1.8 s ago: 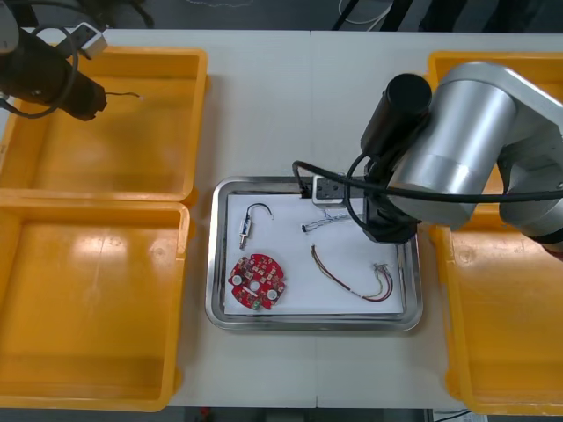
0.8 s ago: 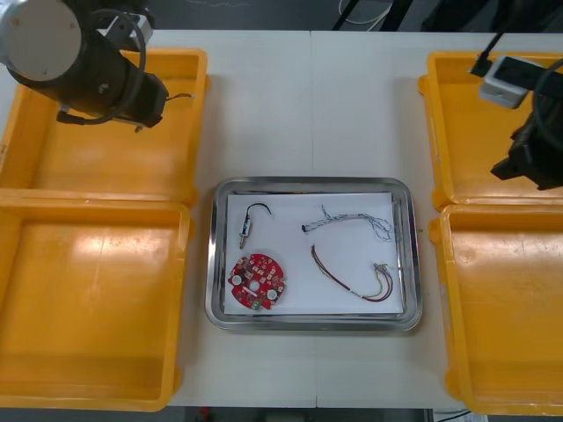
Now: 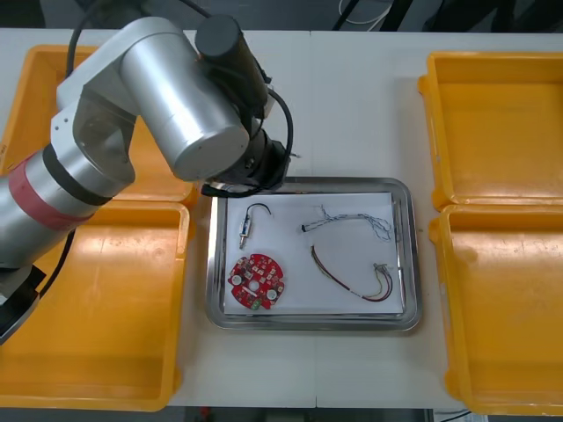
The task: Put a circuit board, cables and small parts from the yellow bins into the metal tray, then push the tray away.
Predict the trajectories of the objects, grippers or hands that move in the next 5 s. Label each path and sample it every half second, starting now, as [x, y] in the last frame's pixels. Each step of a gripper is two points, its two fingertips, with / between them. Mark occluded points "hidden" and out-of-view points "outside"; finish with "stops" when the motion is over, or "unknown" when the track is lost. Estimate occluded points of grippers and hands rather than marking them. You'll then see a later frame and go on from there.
blue solenoid with black wires: [260, 174] [265, 206] [263, 212] stops
left gripper: [252, 174]/[261, 180] [256, 207]/[266, 212] [255, 213]/[265, 217] [252, 212]/[268, 219] [241, 197]/[260, 205] [186, 167]/[209, 173] [94, 163]/[118, 167] [25, 181]/[48, 185] [16, 184]/[35, 188] [7, 187]/[22, 192] [0, 190]/[12, 195]
right gripper: outside outside outside outside outside outside [535, 266]/[532, 287] [470, 283]/[462, 305] [423, 295]/[417, 317] [376, 308]/[372, 330] [332, 318]/[330, 339]

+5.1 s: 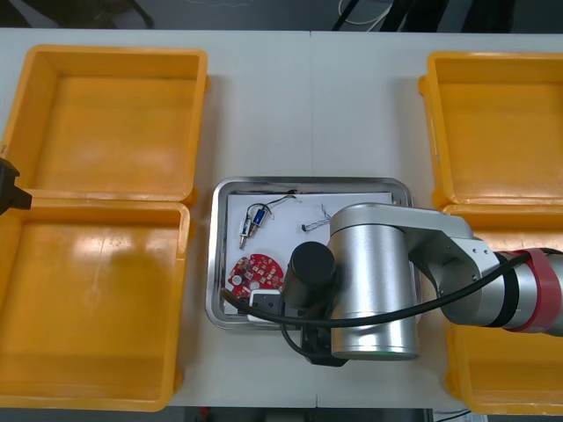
blue solenoid with black wires: [262, 213] [262, 213] [262, 213] [262, 213] [262, 212] [262, 210] [262, 208] [262, 204] [263, 180] [259, 153] [255, 126]
metal tray lined with white paper: [314, 254] [314, 254] [314, 254] [314, 254] [314, 254] [314, 252] [314, 249] [312, 244] [312, 217] [307, 186] [303, 155]
round red circuit board: [257, 281] [257, 281] [257, 281] [257, 281] [257, 281] [257, 280] [256, 277] [255, 271] [256, 244] [254, 214] [250, 183]
silver solenoid with curved wire: [248, 225] [248, 225] [248, 225] [248, 225] [248, 225] [248, 224] [248, 221] [247, 216] [249, 192] [245, 165] [242, 137]
thin blue and white cable: [347, 222] [347, 222] [347, 222] [347, 222] [347, 221] [347, 219] [347, 217] [346, 212] [346, 188] [339, 158] [333, 129]
red, black and yellow cable: [354, 280] [354, 280] [354, 280] [354, 280] [354, 279] [354, 277] [353, 275] [351, 270] [351, 242] [346, 209] [341, 177]
right gripper: [325, 318]/[325, 339] [318, 319]/[318, 339] [318, 322]/[318, 341] [315, 321]/[315, 340] [312, 321]/[312, 337] [312, 323]/[312, 329] [312, 322]/[312, 325] [309, 315]/[309, 319] [310, 285]/[310, 289] [308, 250]/[308, 254] [305, 216]/[305, 219]

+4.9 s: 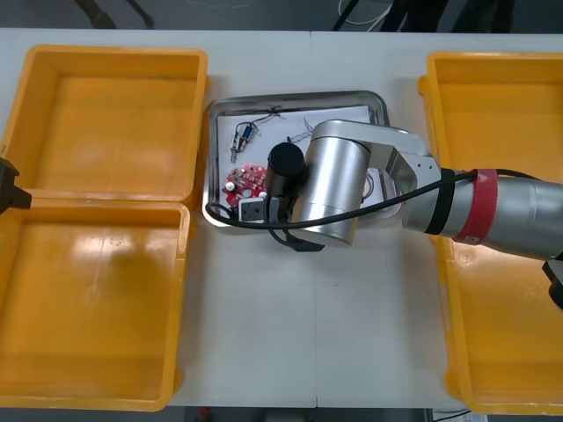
blue solenoid with black wires: [252, 129] [267, 111] [274, 94] [280, 75] [270, 69] [267, 67] stops
metal tray lined with white paper: [301, 158] [312, 142] [317, 126] [318, 106] [311, 99] [308, 94] [309, 91] stops
round red circuit board: [248, 187] [259, 166] [265, 147] [267, 126] [260, 120] [259, 117] stops
silver solenoid with curved wire: [238, 141] [254, 121] [262, 103] [267, 83] [257, 78] [255, 75] stops
thin blue and white cable: [331, 131] [344, 119] [349, 105] [352, 89] [343, 81] [340, 77] stops
red, black and yellow cable: [339, 180] [348, 164] [352, 150] [353, 132] [346, 124] [344, 119] stops
right gripper: [304, 220]/[304, 223] [311, 200]/[311, 204] [311, 184]/[311, 187] [311, 162]/[311, 165] [305, 152]/[305, 156] [304, 146]/[304, 150] [305, 142]/[305, 147] [306, 138]/[305, 150] [331, 140]/[328, 156] [373, 146]/[368, 162] [415, 152]/[408, 168]

